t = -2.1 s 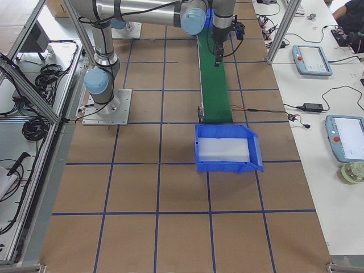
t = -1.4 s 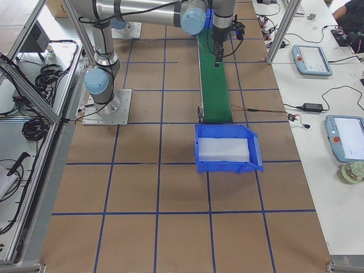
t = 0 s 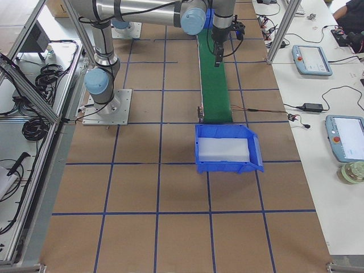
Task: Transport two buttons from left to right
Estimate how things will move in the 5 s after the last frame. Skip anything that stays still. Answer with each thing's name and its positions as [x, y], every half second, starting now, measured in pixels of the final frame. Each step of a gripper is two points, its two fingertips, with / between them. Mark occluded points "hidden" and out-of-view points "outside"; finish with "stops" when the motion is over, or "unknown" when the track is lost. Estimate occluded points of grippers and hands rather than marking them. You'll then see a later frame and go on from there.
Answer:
robot's left gripper: outside outside/[210, 5] [204, 6]/[206, 13] [203, 10]/[204, 16] [203, 11]/[204, 17] [202, 16]/[203, 19] [203, 11]/[204, 14] [205, 3]/[206, 6] [208, 13]/[208, 16] [211, 27]/[212, 31] [211, 30]/[211, 33]

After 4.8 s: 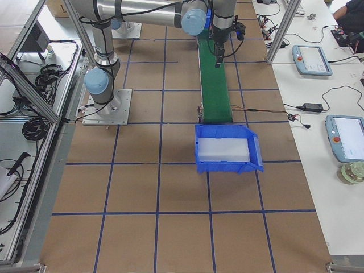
robot's left gripper: [211, 30]/[212, 33] [211, 27]/[212, 33] [215, 13]/[217, 20] outside/[216, 5] outside/[215, 3] [214, 1]/[213, 7] [212, 5]/[213, 10] [210, 4]/[211, 11] [210, 8]/[212, 15] [211, 11]/[213, 18] [210, 14]/[214, 21]
robot's right gripper: [216, 55]/[217, 67] [216, 56]/[217, 67] [216, 56]/[217, 68] [215, 60]/[218, 73] [214, 64]/[222, 76] [214, 63]/[224, 74] [215, 64]/[227, 74] [211, 71]/[228, 77] [213, 83]/[230, 87] [213, 93]/[230, 98] [216, 95]/[233, 101]

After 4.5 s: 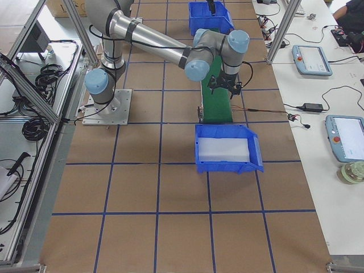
robot's left gripper: [211, 11]/[213, 18] [210, 15]/[214, 21] [212, 19]/[216, 24] [212, 20]/[215, 24] [212, 21]/[214, 23] [210, 20]/[212, 23] [211, 19]/[212, 21] [211, 14]/[212, 16] [208, 6]/[210, 8] [203, 1]/[206, 2] [200, 8]/[203, 9]
robot's right gripper: [213, 94]/[230, 98] [216, 95]/[233, 101] [219, 96]/[235, 102] [222, 90]/[235, 99] [223, 78]/[229, 90] [220, 71]/[222, 83] [221, 70]/[222, 82] [224, 71]/[224, 83] [220, 65]/[220, 77] [215, 61]/[215, 73] [216, 60]/[217, 72]

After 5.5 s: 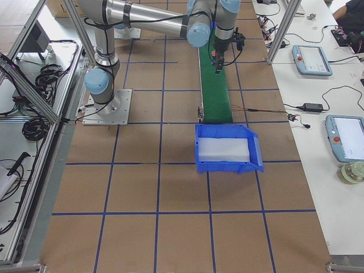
red push button: [214, 57] [215, 59] [215, 60] [215, 61] [215, 63] [216, 64] [216, 66] [216, 68] [216, 69] [216, 71] [217, 73]
robot's left gripper: [201, 16]/[205, 17] [203, 21]/[207, 22] [205, 26]/[209, 27] [202, 27]/[205, 29] [205, 27]/[208, 29] [211, 31]/[215, 32] [212, 33]/[216, 34] [213, 35]/[217, 36] [212, 38]/[216, 39] stops

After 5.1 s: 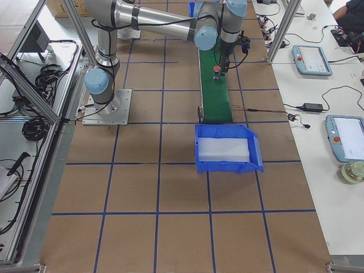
red push button: [217, 73] [217, 75] [217, 76] [217, 78] [217, 80] [218, 81] [221, 81] [223, 101] [225, 122] [225, 135] [223, 145]
robot's left gripper: [209, 38]/[214, 39] [207, 38]/[215, 40] [206, 37]/[215, 40] [206, 35]/[216, 38] [205, 20]/[217, 23] [200, 1]/[211, 6] outside outside outside outside outside
robot's right gripper: [221, 64]/[222, 75] [222, 64]/[223, 76] [218, 65]/[219, 76] [216, 68]/[218, 79] [217, 72]/[219, 83] [218, 74]/[219, 83] [222, 76]/[222, 81] [229, 87]/[231, 93] [226, 117]/[230, 124] [228, 134]/[236, 138] [221, 144]/[229, 144]

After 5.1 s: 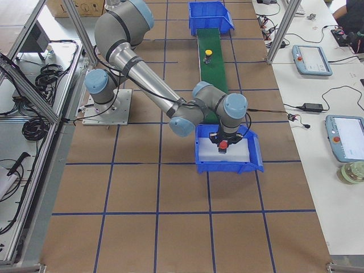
red push button: [223, 147] [222, 151] [222, 154] [221, 157] stops
yellow push button: [208, 56] [208, 58] [208, 59] [208, 61] [208, 63] [209, 64] [209, 66] [209, 68] [209, 70] stops
robot's right gripper: [219, 145]/[227, 146] [216, 156]/[224, 155] [214, 155]/[228, 155] [221, 137]/[240, 135] [227, 99]/[245, 97] [215, 72]/[232, 71] [201, 67]/[217, 65] [197, 70]/[213, 70] [200, 77]/[216, 76] [202, 78]/[218, 77] [202, 74]/[217, 73]

